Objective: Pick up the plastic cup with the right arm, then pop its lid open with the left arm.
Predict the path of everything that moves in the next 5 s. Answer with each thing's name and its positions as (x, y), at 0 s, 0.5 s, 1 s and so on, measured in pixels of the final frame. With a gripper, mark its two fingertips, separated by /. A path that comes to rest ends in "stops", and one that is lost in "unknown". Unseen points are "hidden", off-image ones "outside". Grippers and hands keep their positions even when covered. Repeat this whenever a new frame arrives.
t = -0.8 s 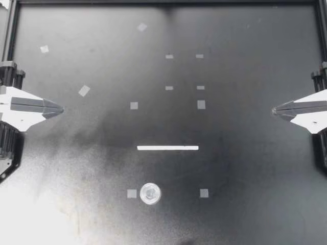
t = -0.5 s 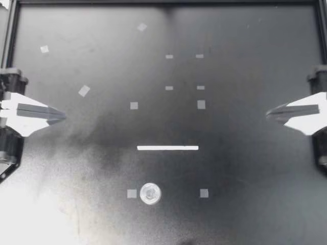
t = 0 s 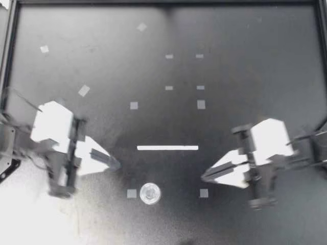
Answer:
clear plastic cup: (150, 193) (150, 193) (150, 193) (151, 193) (151, 194) (153, 195) (154, 195) (154, 194) (167, 184) (181, 167) (172, 164)
clear plastic lid: (150, 193) (150, 193) (150, 193) (151, 193) (151, 194) (150, 196) (149, 195) (148, 194) (162, 184) (181, 168) (172, 170)
left gripper: (120, 164)/(119, 167) (143, 193)/(142, 195) (145, 194)/(144, 196) (147, 195)/(146, 197) (146, 195)/(145, 197) (146, 194)/(145, 197) (146, 195)/(145, 197) (145, 195)/(144, 197) (144, 189)/(144, 191) (145, 170)/(146, 171) (147, 154)/(148, 154)
right gripper: (201, 177)/(202, 179) (167, 177)/(168, 197) (165, 179)/(166, 198) (163, 181)/(163, 201) (159, 183)/(160, 202) (155, 185)/(155, 204) (152, 188)/(152, 205) (150, 189)/(151, 203) (163, 177)/(165, 193) (179, 158)/(182, 179) (170, 154)/(173, 176)

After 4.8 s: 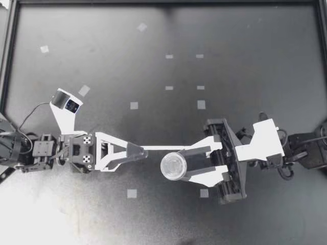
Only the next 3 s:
clear plastic cup: (174, 166) (169, 160) (168, 155) (177, 154) (176, 162) stops
clear plastic lid: (173, 166) (170, 175) (169, 182) (172, 184) stops
left gripper: (147, 154)/(148, 154) (147, 155)/(148, 155) (145, 153)/(145, 157) (137, 144)/(134, 167) (142, 149)/(139, 176) stops
right gripper: (172, 156)/(175, 178) (167, 152)/(169, 172) (165, 148)/(166, 168) (173, 147)/(172, 169) (174, 153)/(174, 176) (173, 153)/(173, 176) (172, 154)/(172, 177)

